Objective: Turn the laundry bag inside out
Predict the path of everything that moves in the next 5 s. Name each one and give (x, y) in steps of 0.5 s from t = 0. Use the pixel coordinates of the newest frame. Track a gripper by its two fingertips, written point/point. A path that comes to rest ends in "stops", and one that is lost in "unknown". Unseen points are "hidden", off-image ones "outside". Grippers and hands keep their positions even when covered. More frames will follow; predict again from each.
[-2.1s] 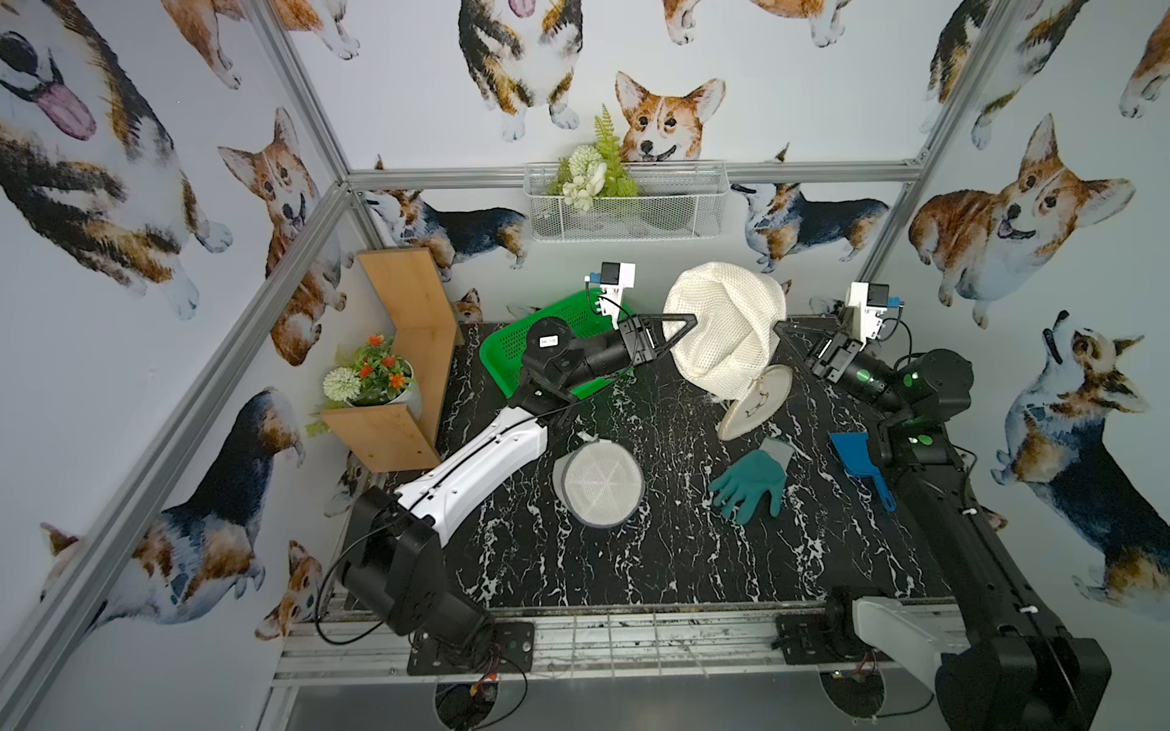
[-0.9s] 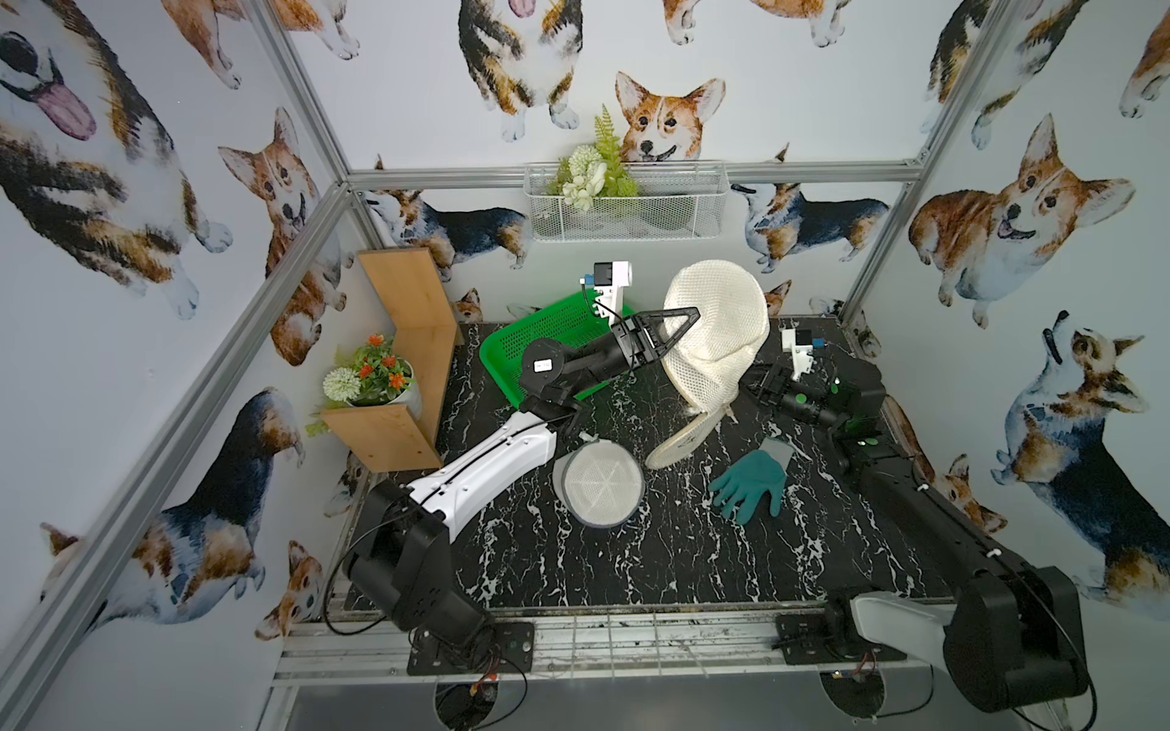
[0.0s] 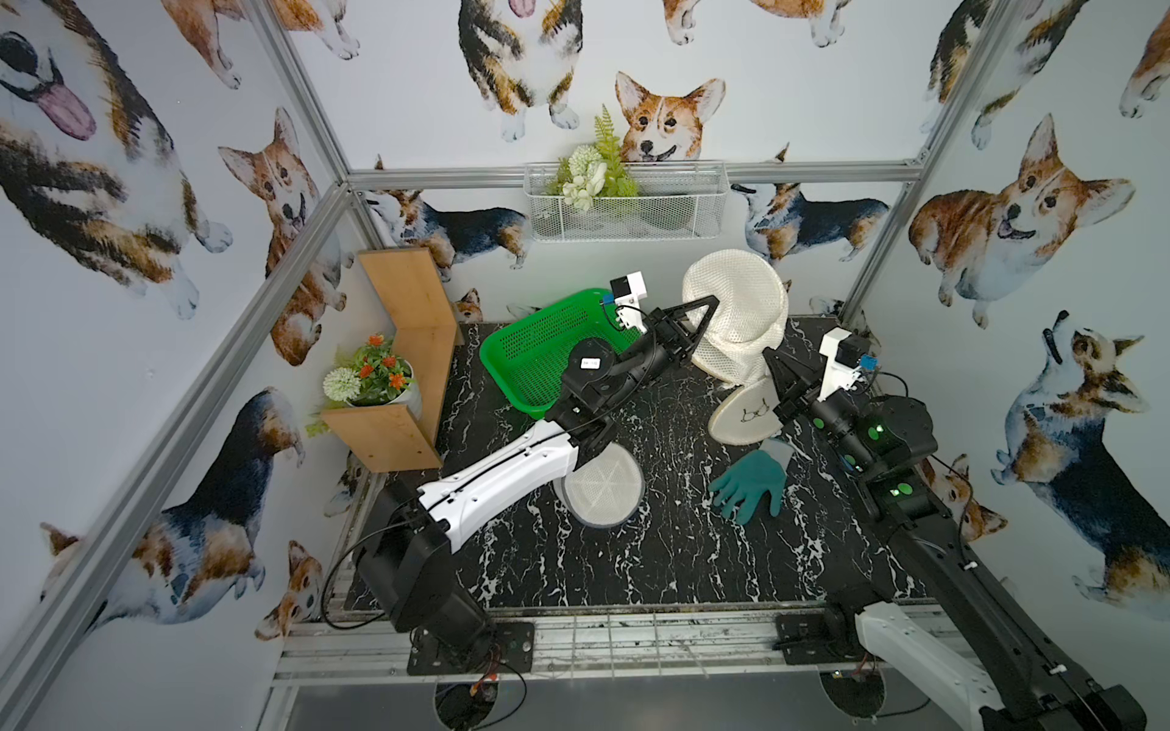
cream mesh laundry bag: (737, 334) (713, 341) (730, 310) (746, 330) (749, 348) (764, 342) (772, 335) (781, 327) stops
robot's left gripper: (716, 302)/(716, 301) (721, 295)/(721, 294) (709, 302)/(709, 301) (731, 327)/(731, 327) (728, 336)/(728, 336) (667, 337)/(685, 327) (715, 356)/(747, 374) (718, 383)/(751, 404) (734, 359)/(759, 383) (759, 356)/(772, 373) (766, 353)/(778, 369)
robot's right gripper: (766, 350)/(767, 350) (724, 403)/(725, 403) (762, 385)/(792, 369) (786, 328)/(813, 330) (779, 335)/(785, 338) (803, 315)/(803, 316) (814, 297)/(814, 298) (821, 285)/(821, 287) stops

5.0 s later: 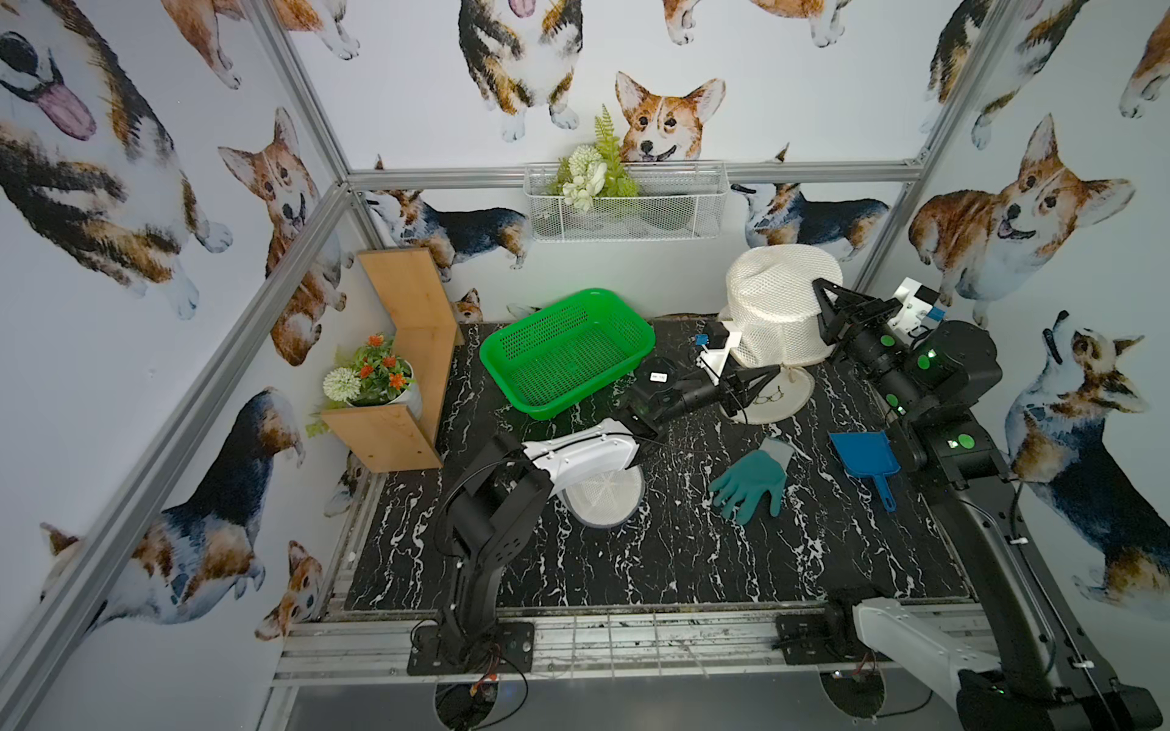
cream mesh laundry bag: (779, 322) (763, 343) (748, 398) (743, 423) (740, 412) (740, 407) (740, 404) (739, 406) (739, 409) (720, 413) (722, 415)
robot's left gripper: (766, 353)/(778, 369) (767, 367)/(768, 368) (754, 393)/(755, 393) (749, 378)/(750, 378) (745, 369)/(746, 369) (749, 367)/(750, 367) (751, 367)/(752, 366) (751, 367)/(752, 366) (751, 372)/(752, 372) (745, 382)/(746, 382) (749, 386)/(749, 386)
robot's right gripper: (816, 283)/(815, 284) (811, 282)/(810, 283) (778, 321)/(787, 345) (779, 370)/(799, 376) (761, 382)/(775, 386) (765, 373)/(774, 376) (768, 368)/(777, 371) (772, 368)/(773, 368) (768, 354)/(786, 360) (759, 382)/(772, 386) (756, 386)/(766, 389)

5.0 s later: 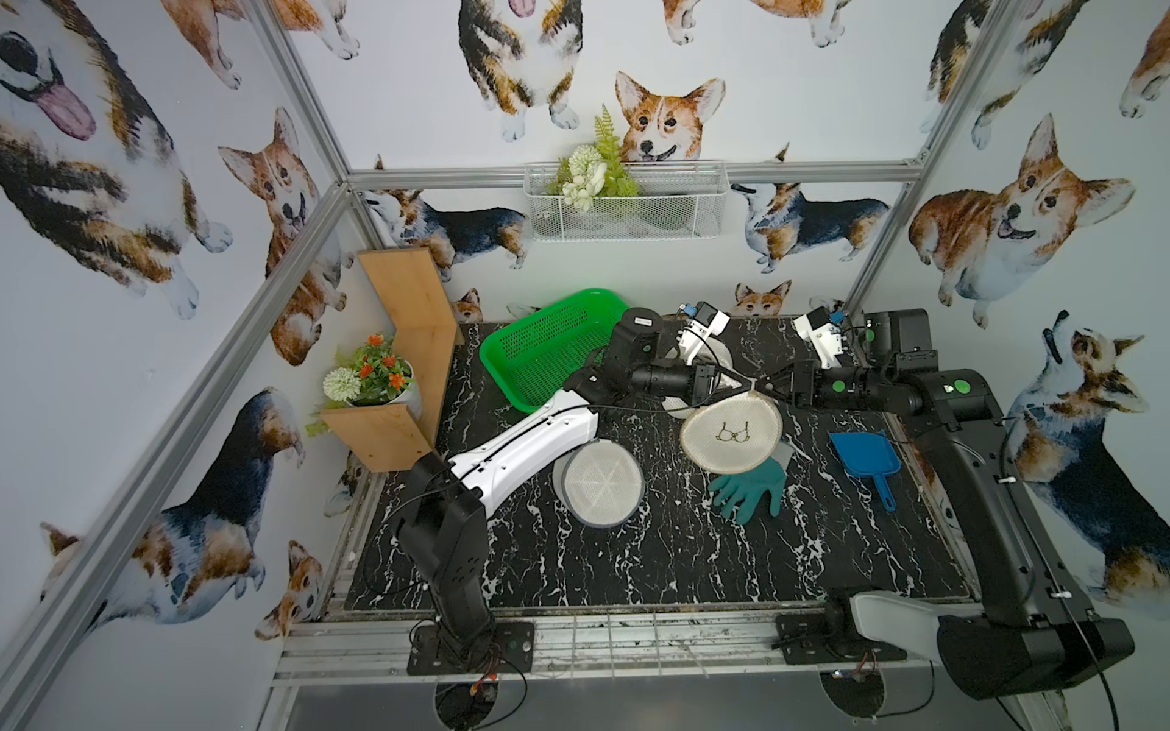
cream mesh laundry bag: (722, 415) (722, 415) (721, 415) (756, 386) (770, 379) (727, 394) (730, 393) (737, 388) (773, 389) (776, 382) (751, 402)
robot's left gripper: (749, 386)/(749, 386) (744, 384)/(745, 384) (717, 378)/(718, 377) (695, 383)/(715, 380) (693, 368)/(720, 382) (711, 352)/(738, 374) (729, 362)/(744, 371) (732, 363)/(733, 364) (716, 354)/(735, 366) (736, 353)/(764, 378) (750, 374)/(759, 383)
robot's right gripper: (756, 386)/(766, 389) (763, 384)/(763, 384) (781, 393)/(783, 394) (784, 331)/(785, 332) (782, 322)/(783, 322) (746, 337)/(747, 337) (737, 333)/(738, 333) (777, 324)/(778, 325) (792, 330)/(794, 331) (761, 336)/(763, 336) (754, 344)/(755, 344)

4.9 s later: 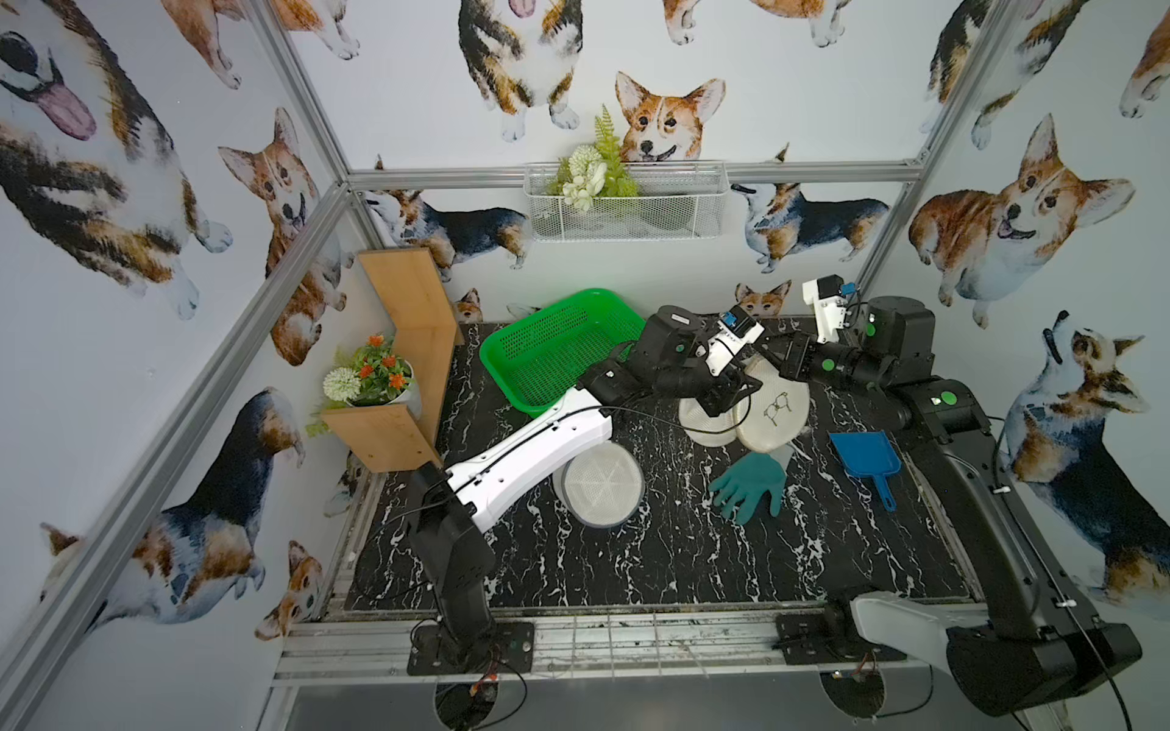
cream mesh laundry bag: (750, 404) (754, 397) (761, 394) (765, 394) (774, 397) (757, 401) (755, 394) (765, 401) (773, 405) (756, 405) (738, 406)
robot's left gripper: (747, 371)/(760, 385) (759, 373)/(760, 375) (745, 375)/(747, 377) (739, 360)/(765, 381) (719, 371)/(747, 396) (758, 366)/(774, 382) (764, 376)/(766, 378) (747, 373)/(749, 375) (752, 353)/(778, 376) (770, 376)/(770, 377) (764, 376)/(766, 377)
robot's right gripper: (755, 344)/(756, 344) (758, 343)/(759, 343) (808, 347)/(810, 348) (783, 343)/(784, 343) (786, 340)/(787, 340) (772, 348)/(774, 349) (784, 345)/(785, 345) (810, 353)/(812, 353) (798, 347)/(799, 348) (783, 348)/(784, 349) (785, 346)/(790, 348)

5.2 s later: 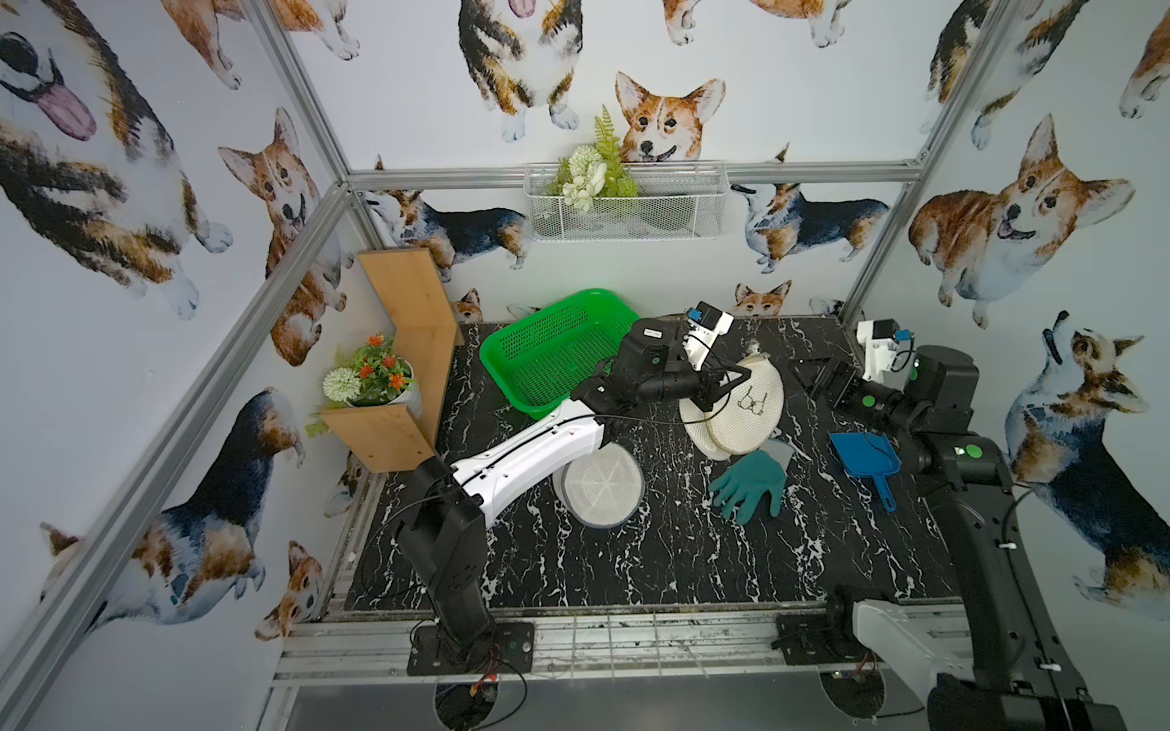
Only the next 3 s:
cream mesh laundry bag: (735, 406) (731, 402) (718, 423) (694, 459) stops
robot's left gripper: (747, 372)/(749, 373) (730, 364)/(731, 364) (694, 399)/(700, 399) (661, 430)/(682, 432) (586, 368)/(634, 367) (447, 448)/(494, 438) (475, 427)/(519, 426)
robot's right gripper: (787, 365)/(810, 379) (753, 404)/(759, 417) (734, 427)/(735, 428) (707, 457)/(708, 457) (738, 417)/(770, 421) (777, 449)/(821, 454) (774, 426)/(818, 427)

